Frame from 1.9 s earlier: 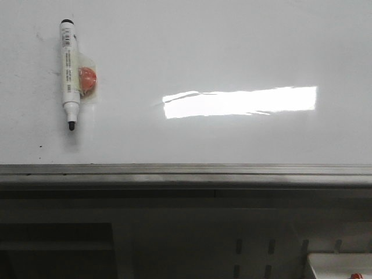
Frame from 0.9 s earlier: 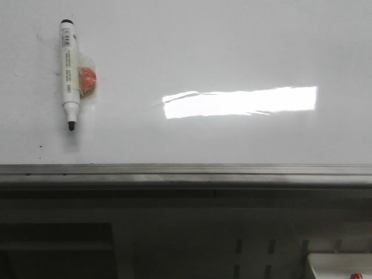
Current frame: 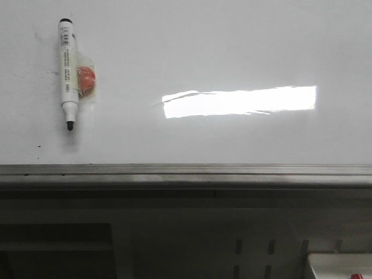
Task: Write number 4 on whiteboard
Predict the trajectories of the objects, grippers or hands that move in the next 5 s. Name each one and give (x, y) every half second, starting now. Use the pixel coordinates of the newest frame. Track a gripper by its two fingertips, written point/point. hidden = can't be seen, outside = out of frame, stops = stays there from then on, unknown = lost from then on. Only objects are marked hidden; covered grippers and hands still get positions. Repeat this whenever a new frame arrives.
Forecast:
white marker with taped red magnet: (70, 75) (70, 75) (70, 75) (74, 74) (90, 73) (116, 76) (142, 79) (143, 81) (146, 55) (179, 9) (216, 10)
robot's left gripper: outside outside outside (67, 71)/(93, 66) (98, 85)/(105, 83) (123, 105)/(126, 113) (130, 97)/(132, 108) (133, 97)/(134, 108) (77, 7)/(90, 36) outside outside
robot's right gripper: outside outside outside outside outside outside (172, 15)/(208, 25) (140, 64)/(157, 63) (157, 61)/(167, 59) outside outside

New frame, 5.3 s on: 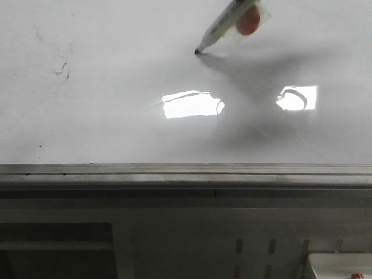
white marker with taped red magnet: (238, 11) (239, 31) (253, 7) (250, 21) (231, 43) (166, 39) (139, 31) (128, 23) (81, 37) (83, 66) (95, 72)
robot's left gripper: outside outside outside outside outside (110, 9)/(128, 32) (125, 40)/(139, 66) (128, 53)/(132, 60) (91, 69)/(97, 66) (100, 99)/(106, 94) (124, 100)/(131, 94)
robot's right gripper: outside (250, 12)/(258, 12) outside outside (254, 29)/(262, 30) (171, 8)/(181, 10) outside outside outside outside outside

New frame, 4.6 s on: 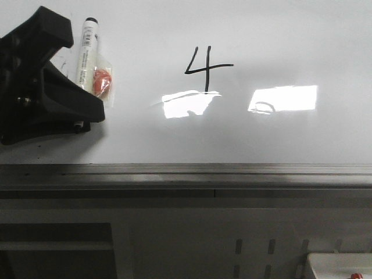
white marker with taped red magnet: (87, 73) (98, 71) stops
robot's left gripper: (106, 104)/(112, 99) (123, 101)/(137, 89) (95, 102)/(120, 86) outside outside outside outside outside outside outside outside

